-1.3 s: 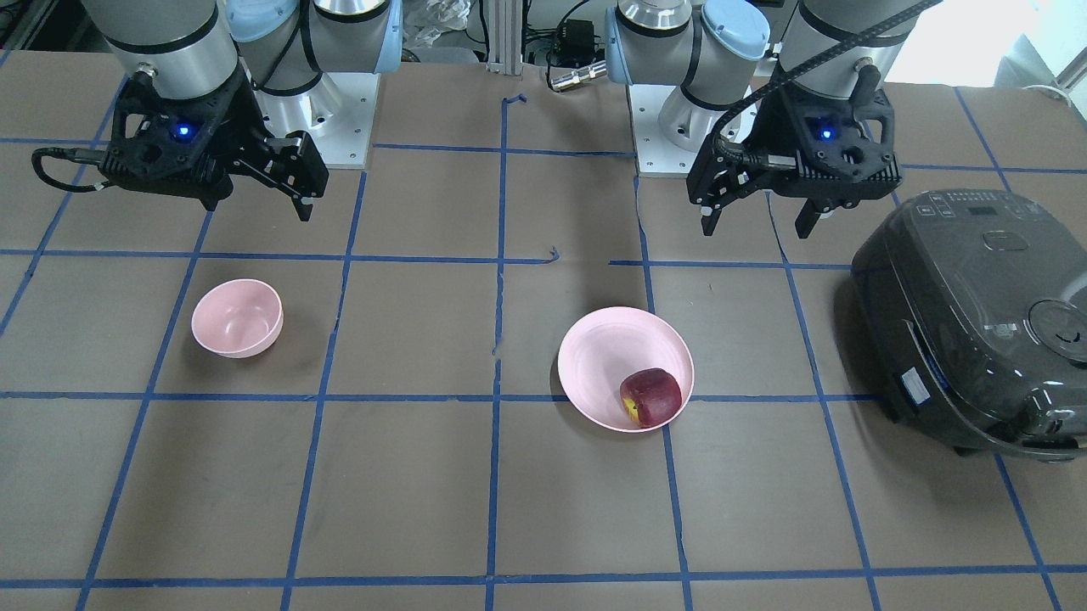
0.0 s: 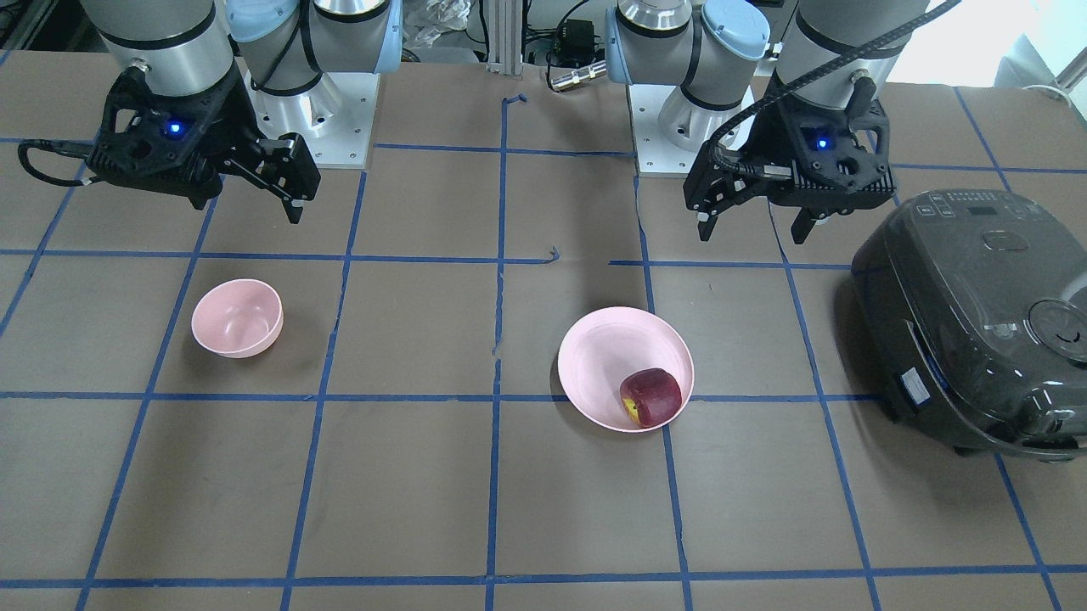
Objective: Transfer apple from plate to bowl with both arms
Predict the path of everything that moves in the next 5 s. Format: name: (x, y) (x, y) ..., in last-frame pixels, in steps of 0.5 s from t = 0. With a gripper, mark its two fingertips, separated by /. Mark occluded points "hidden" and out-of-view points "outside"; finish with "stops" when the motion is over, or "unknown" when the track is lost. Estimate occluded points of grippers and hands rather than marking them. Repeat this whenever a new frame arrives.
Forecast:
small pink bowl: (236, 317) (236, 317) (236, 317) (236, 317) (236, 317) (236, 317) (236, 317) (236, 317) (237, 318) (240, 319) (282, 318)
robot's left gripper: (791, 239)/(706, 237) (790, 239)/(706, 237) (794, 244)/(709, 243) (783, 283)/(701, 281) (752, 345)/(678, 346) (730, 358)/(659, 363) (705, 380)/(642, 394) (690, 390)/(631, 408) (678, 386)/(623, 404) (671, 387)/(626, 401) (669, 390)/(626, 403)
robot's right gripper: (293, 217)/(207, 204) (295, 215)/(209, 203) (301, 210)/(214, 200) (305, 207)/(220, 198) (303, 214)/(218, 204) (292, 243)/(210, 234) (225, 276)/(149, 282) (224, 310)/(159, 320) (231, 321)/(173, 329) (218, 322)/(200, 325) (241, 319)/(239, 319)

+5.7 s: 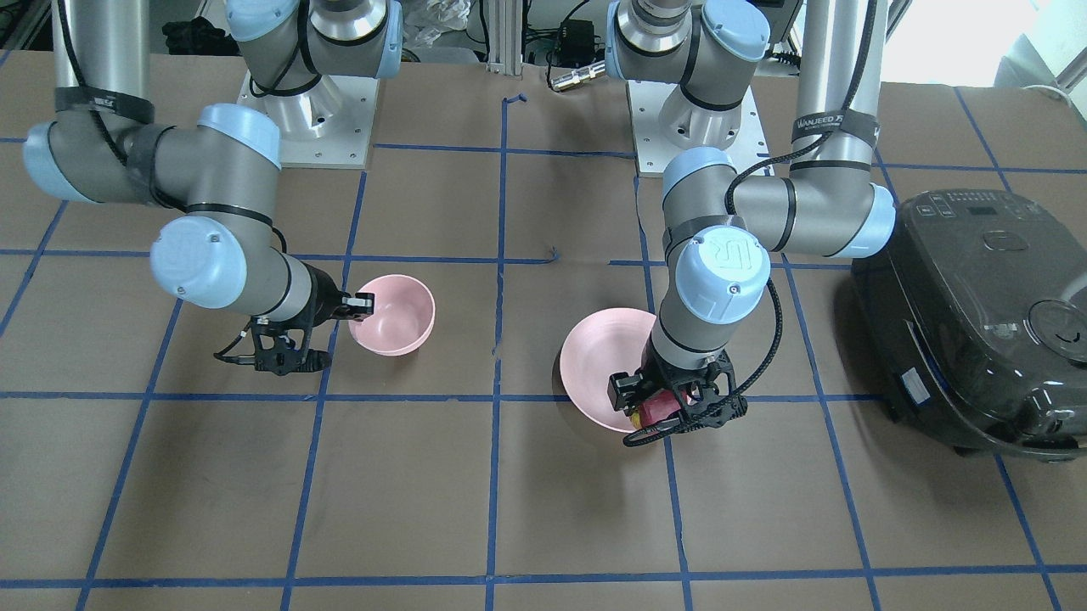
red apple: (656, 401) (659, 403) (661, 404) (662, 405) (664, 406) (637, 398) (560, 357) (507, 328) (465, 305) (443, 299) (432, 302)
robot's left gripper: (674, 396)/(629, 410) (677, 396)/(631, 409) (680, 394)/(632, 407) (682, 393)/(634, 405) (681, 394)/(632, 405) (649, 386)/(597, 394) (547, 330)/(494, 334) (492, 300)/(442, 305) (474, 293)/(426, 297) (461, 300)/(414, 305) (451, 303)/(405, 307)
robot's right gripper: (363, 312)/(361, 312) (377, 308)/(373, 308) (365, 318)/(323, 318) (304, 279)/(222, 276) (283, 246)/(196, 242) (279, 246)/(191, 241) (276, 243)/(188, 237) (267, 238)/(177, 232) stops

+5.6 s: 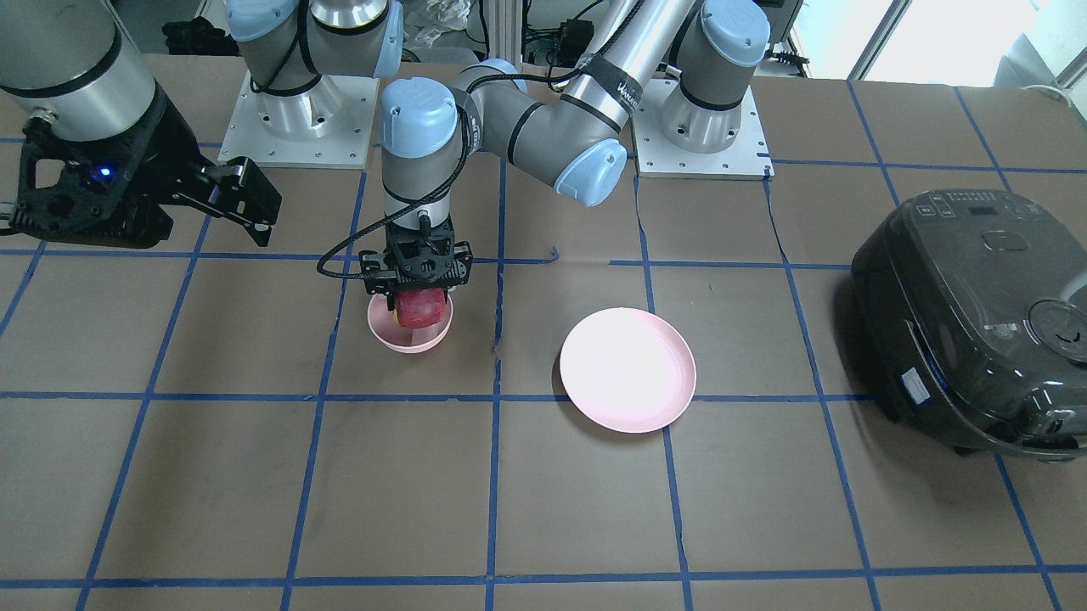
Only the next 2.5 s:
red apple: (419, 305) (402, 319) (386, 332) stops
small pink bowl: (409, 314) (400, 321) (391, 327) (391, 324) stops
robot's left gripper: (441, 301)/(394, 307) (446, 296)/(384, 302) (468, 296)/(403, 298) (549, 302)/(482, 302) (652, 286)/(582, 287) (748, 245)/(670, 249)

